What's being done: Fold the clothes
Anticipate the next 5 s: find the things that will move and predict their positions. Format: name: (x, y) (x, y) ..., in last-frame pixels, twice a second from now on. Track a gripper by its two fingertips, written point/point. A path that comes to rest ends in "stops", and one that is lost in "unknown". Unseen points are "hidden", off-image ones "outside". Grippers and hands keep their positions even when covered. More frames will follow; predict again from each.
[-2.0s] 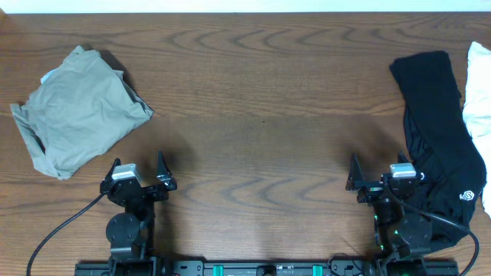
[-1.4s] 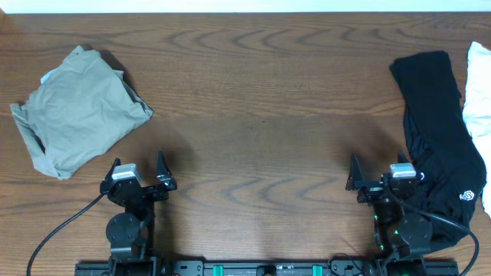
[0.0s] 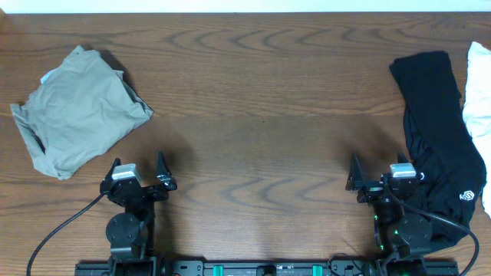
black shirt with white logo: (440, 150) (440, 150) (440, 150) (440, 150) (440, 150) (440, 150) (439, 150) (439, 150) (434, 120) (430, 90) (435, 71)
robot's left gripper: (120, 159)/(160, 152) (118, 159)/(159, 152) (126, 160)/(164, 153) (124, 152)/(165, 145) (124, 151)/(166, 142) stops
robot's right gripper: (354, 154)/(397, 151) (351, 155)/(394, 151) (351, 156)/(391, 154) (371, 160)/(415, 167) (373, 167)/(414, 182) (414, 179)/(440, 207) (410, 184)/(428, 206) (415, 193)/(415, 193) (425, 92)/(425, 92) (463, 44)/(463, 44) outside

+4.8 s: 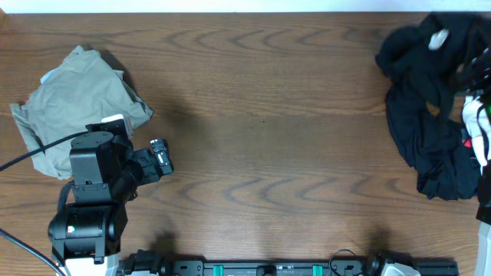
black shirt with white logo: (433, 73) (439, 69) (431, 68) (359, 84) (287, 100) (272, 103) (272, 103) (251, 112) (224, 123) (203, 125) (203, 90)
robot's left gripper: (124, 149)/(166, 140) (124, 149)/(166, 140) (127, 149)/(167, 140) (127, 149)/(168, 140) (139, 124)/(178, 118) (189, 94)/(221, 92) (204, 77)/(233, 74) (217, 87)/(218, 87) (189, 53)/(190, 53) (184, 63)/(185, 63) outside
robot's right gripper: (482, 16)/(482, 16) outside outside (256, 60)/(282, 45) (345, 90)/(384, 96) (348, 115)/(387, 120) (348, 119)/(387, 124) (348, 120)/(387, 125) (347, 118)/(386, 123) (314, 124)/(349, 122) (301, 113)/(335, 110)

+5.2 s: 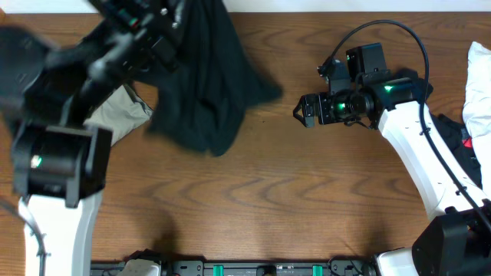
black shirt with white logo: (203, 77) (222, 89) (222, 79) (219, 88) (217, 86) (216, 87) (215, 88) (214, 89) (214, 90) (220, 97) (241, 106)
robot's left gripper: outside outside outside outside outside outside outside outside outside outside (175, 37)/(176, 37)
robot's right gripper: (295, 112)/(327, 108) (290, 129)/(318, 118) (285, 138)/(308, 117) (269, 139)/(287, 112) (267, 158)/(276, 129) (269, 167)/(275, 140) (265, 175)/(269, 151) (262, 173)/(264, 154) (260, 163)/(261, 154) (268, 156)/(268, 156) (376, 85)/(376, 85)

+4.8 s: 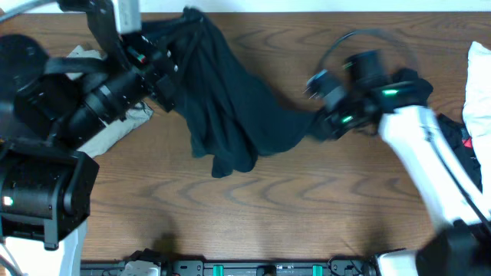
black shirt with white logo: (230, 103) (258, 110) (271, 117) (275, 102) (277, 109) (280, 143) (278, 166) (278, 170) (278, 170) (278, 170) (277, 165)
robot's left gripper: (194, 18)/(195, 18) (155, 55)/(156, 55) (153, 83)/(155, 84) (156, 52)/(157, 52) (175, 6)/(176, 6) (193, 122)/(194, 122) (184, 160)/(208, 160) (189, 159)/(212, 156) (205, 179)/(224, 168) (209, 175)/(226, 162) (217, 164)/(218, 164)
robot's right gripper: (318, 119)/(318, 119) (425, 80)/(425, 80) (434, 81)/(434, 81) (436, 74)/(436, 74) (445, 24)/(445, 24) (409, 132)/(409, 132) (407, 139)/(407, 139) stops

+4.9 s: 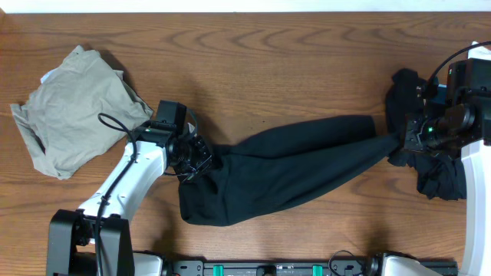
black shirt with white logo: (278, 170) (274, 142) (272, 120) (263, 110) (267, 105) (285, 100) (282, 131) (268, 178) (265, 192) stops
robot's left gripper: (217, 164)/(218, 164) (201, 107)/(202, 106) (163, 71)/(164, 71) (138, 50)/(139, 50) (114, 95)/(116, 94) (135, 65)/(136, 64) (150, 61)/(151, 61) (164, 171)/(185, 165) (180, 157)/(199, 153) (202, 166)/(220, 166) (205, 185)/(215, 185)
robot's right gripper: (408, 139)/(408, 139) (409, 134)/(409, 134) (416, 106)/(416, 106) (454, 85)/(454, 85) (465, 99)/(465, 99) (466, 99)/(466, 99) (454, 99)/(454, 99) (397, 182)/(397, 182) (388, 184)/(388, 184) stops

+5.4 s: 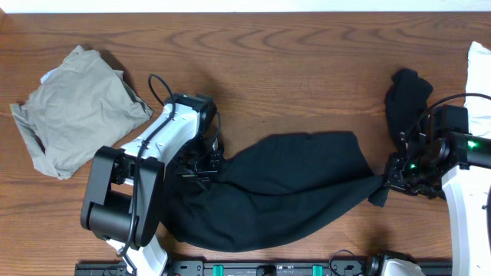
black shirt with white logo: (265, 192) (269, 134) (295, 65) (308, 92) (308, 92) (308, 92) (308, 92) (308, 92) (309, 92) (311, 91) (318, 86)
robot's left gripper: (209, 188)/(210, 188) (215, 66)/(216, 66) (189, 87)/(189, 87) (223, 104)/(241, 106) (241, 88)/(261, 90) (261, 89)/(280, 87) (262, 94)/(280, 91) (274, 90)/(278, 89) (273, 96)/(278, 94) (269, 99)/(270, 99) (206, 53)/(207, 54)
robot's right gripper: (388, 181)/(388, 181) (397, 90)/(397, 90) (394, 121)/(394, 121) (395, 147)/(395, 147) (395, 148)/(395, 148) (395, 148)/(395, 148) (395, 149)/(395, 149) (395, 149)/(395, 149) (395, 149)/(395, 149) (397, 138)/(397, 138) (420, 104)/(420, 104)

